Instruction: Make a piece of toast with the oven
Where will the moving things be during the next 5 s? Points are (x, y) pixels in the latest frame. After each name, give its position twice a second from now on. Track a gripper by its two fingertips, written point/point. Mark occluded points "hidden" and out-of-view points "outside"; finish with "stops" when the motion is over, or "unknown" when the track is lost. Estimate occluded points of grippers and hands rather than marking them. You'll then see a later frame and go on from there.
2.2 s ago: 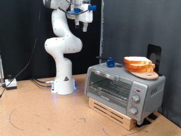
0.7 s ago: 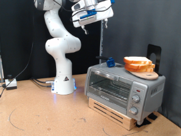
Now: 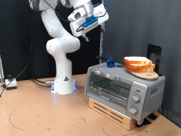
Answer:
glass toaster oven door: (108, 89) (108, 89) (108, 89) (108, 89) (108, 89) (108, 89) (106, 90) (104, 92) (102, 94) (103, 93) (103, 93)
gripper: (89, 40)/(102, 33) (87, 48)/(97, 41) (87, 55)/(97, 48) (87, 61)/(96, 53) (89, 72)/(99, 65) (89, 78)/(100, 72) (84, 80)/(96, 74) (78, 87)/(91, 82) (74, 95)/(87, 90) (79, 95)/(92, 89) (81, 94)/(94, 87)

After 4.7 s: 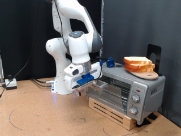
glass toaster oven door: (103, 93) (103, 93) (104, 93) (103, 93) (102, 95) (100, 98) (97, 102) (96, 106) (95, 110) (95, 113) (95, 113)
gripper: (80, 95)/(93, 88) (82, 93)/(94, 87) (82, 92)/(95, 85) (82, 91)/(95, 85) (80, 94)/(94, 88) (77, 98)/(91, 93) (70, 105)/(85, 101) (67, 112)/(83, 108) (64, 119)/(81, 115) (60, 123)/(77, 119) (58, 116)/(75, 109)

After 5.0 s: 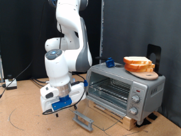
gripper: (58, 116)/(75, 109) (68, 106)/(81, 95) (71, 90)/(82, 78) (81, 82)/(88, 68) (90, 71)/(91, 58) (97, 64)/(95, 52) (103, 51)/(97, 42) (107, 46)/(100, 39) (110, 42)/(106, 36) (108, 39)/(105, 36) (108, 43)/(105, 41)

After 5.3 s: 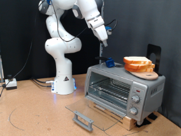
gripper: (106, 46)/(102, 43) (106, 48)/(102, 45) (108, 54)/(104, 51) (109, 58)/(106, 55) (110, 61)/(107, 57) (112, 64)/(109, 60) (114, 66)/(110, 62) (113, 65)/(111, 63) (113, 65)/(111, 63) (113, 66)/(111, 62) (114, 65)/(110, 61)

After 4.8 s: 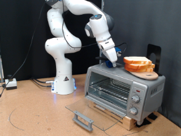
fork spatula with blue grip block: (111, 63) (111, 63) (112, 63) (113, 61) (114, 58) (112, 52) (104, 50) (98, 51) (93, 52) (90, 53) (98, 56)
gripper: (114, 66)/(110, 62) (113, 65)/(109, 61) (113, 65)/(109, 61) (112, 64)/(110, 62) (114, 59)/(112, 57) (113, 54)/(111, 52) (102, 52)/(101, 50) (89, 51)/(89, 50) (82, 52)/(82, 51) (89, 54)/(88, 52) (98, 58)/(97, 56)

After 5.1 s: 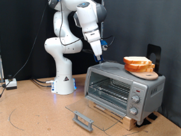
fork spatula with blue grip block: (100, 57) (103, 56) (103, 54) (105, 54) (107, 54) (113, 55) (118, 56) (120, 58) (120, 58) (119, 57) (115, 54)
slice of bread: (137, 60) (137, 60) (138, 60) (139, 60) (140, 60) (143, 60) (145, 61) stops
gripper: (99, 59)/(98, 57) (102, 58)/(101, 56) (102, 56)/(101, 54) (103, 55)/(102, 53) (106, 56)/(104, 55) (113, 57)/(111, 56) (117, 58)/(116, 57) (119, 59)/(118, 58) (119, 60)/(118, 59) (118, 58)/(116, 56) (115, 55)/(113, 54)

